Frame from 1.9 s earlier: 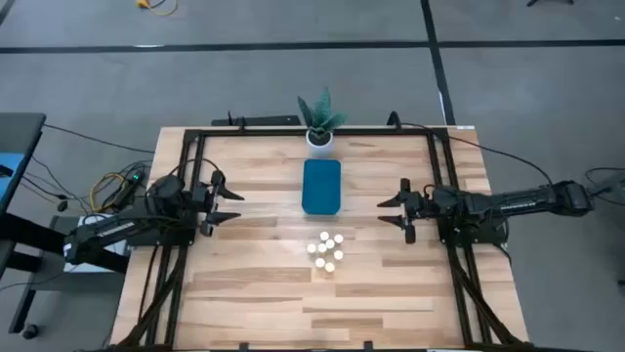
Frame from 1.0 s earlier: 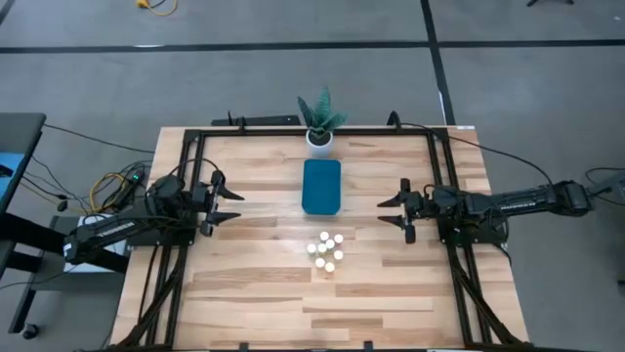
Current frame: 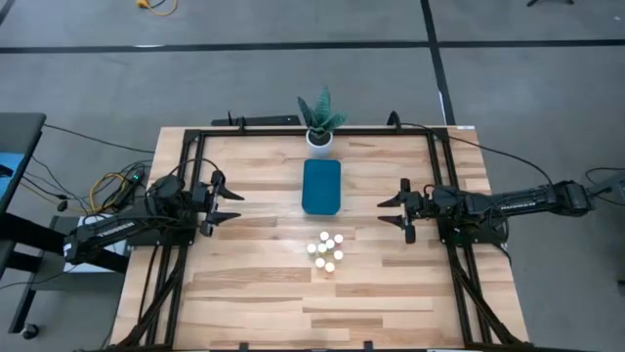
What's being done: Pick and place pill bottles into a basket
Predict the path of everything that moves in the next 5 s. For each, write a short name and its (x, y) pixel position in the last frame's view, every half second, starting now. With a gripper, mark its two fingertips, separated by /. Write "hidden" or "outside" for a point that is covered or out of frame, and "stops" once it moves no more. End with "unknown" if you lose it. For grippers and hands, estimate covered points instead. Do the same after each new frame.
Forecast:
robot's right gripper: (377, 217)/(377, 207) (377, 217)/(377, 207) (377, 216)/(377, 205) (376, 205)/(376, 202) (374, 208)/(374, 203) (374, 214)/(372, 203) (358, 227)/(358, 217) (346, 241)/(345, 231) (342, 243)/(341, 233) (342, 240)/(339, 230) (342, 238)/(340, 228)

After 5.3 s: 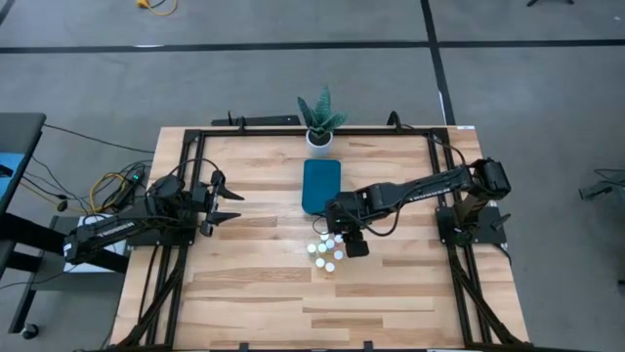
robot's right gripper: (342, 237)/(340, 228) (347, 239)/(345, 229) (345, 242)/(343, 231) (342, 245)/(339, 234) (341, 244)/(338, 234) (338, 246)/(336, 236) (340, 240)/(338, 232) (336, 216)/(335, 208) (331, 196)/(331, 188) (327, 203)/(327, 195) (327, 207)/(326, 199)

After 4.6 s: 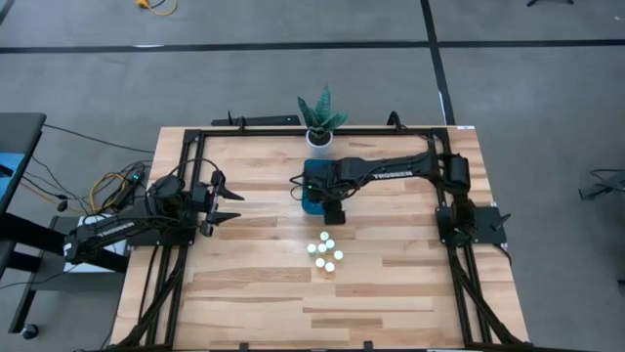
robot's right gripper: (327, 205)/(326, 197) (327, 207)/(326, 199) (328, 205)/(327, 197) (329, 205)/(327, 198) (330, 205)/(328, 198) (330, 206)/(328, 197) (331, 207)/(328, 196) (331, 205)/(327, 194) (332, 200)/(327, 189) (345, 224)/(344, 212) (347, 250)/(348, 238)

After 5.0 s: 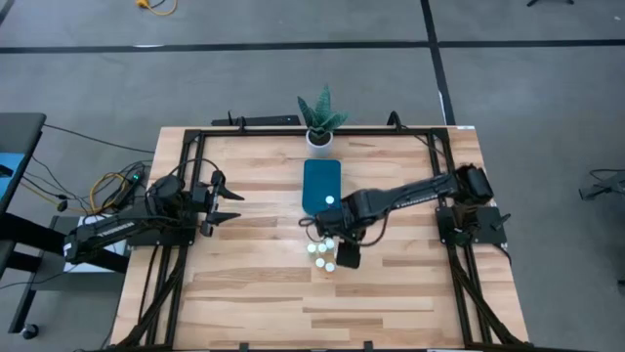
robot's right gripper: (347, 250)/(348, 238) (349, 267)/(352, 254) (346, 264)/(351, 252) (345, 258)/(349, 247) (346, 263)/(349, 251) (341, 263)/(344, 251) (337, 259)/(340, 247) (337, 258)/(340, 247) (338, 256)/(340, 249) (341, 256)/(343, 249) (342, 249)/(344, 241)

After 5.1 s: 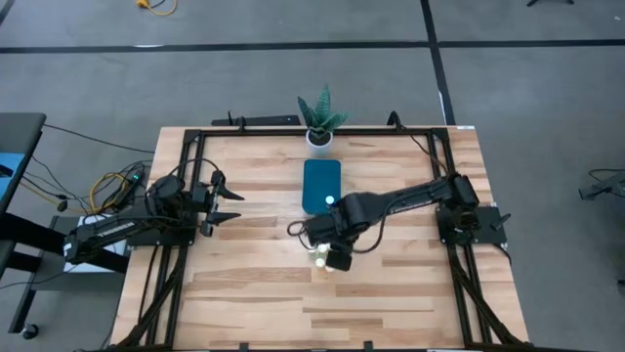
robot's right gripper: (340, 243)/(342, 235) (330, 199)/(332, 192) (322, 188)/(323, 181) (315, 198)/(315, 191) (311, 208)/(310, 201) (313, 209)/(312, 201) (313, 209)/(312, 200) (318, 206)/(316, 196) (330, 219)/(331, 208) (337, 261)/(337, 250) (338, 286)/(341, 274)

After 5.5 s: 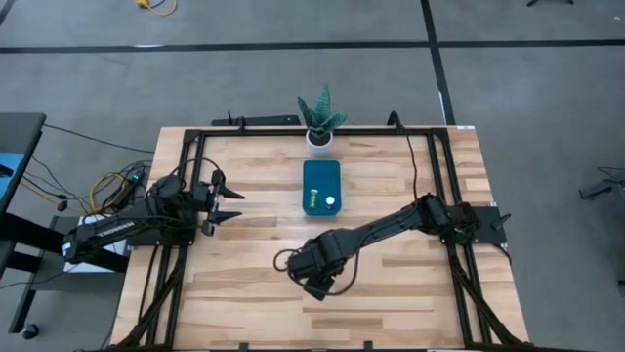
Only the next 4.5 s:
robot's right gripper: (328, 278)/(335, 267) (328, 274)/(334, 262) (328, 273)/(334, 261) (327, 274)/(334, 259) (328, 273)/(335, 259) (329, 274)/(335, 259) (326, 279)/(332, 264) (328, 277)/(334, 262) (327, 275)/(332, 265) (330, 292)/(333, 285)

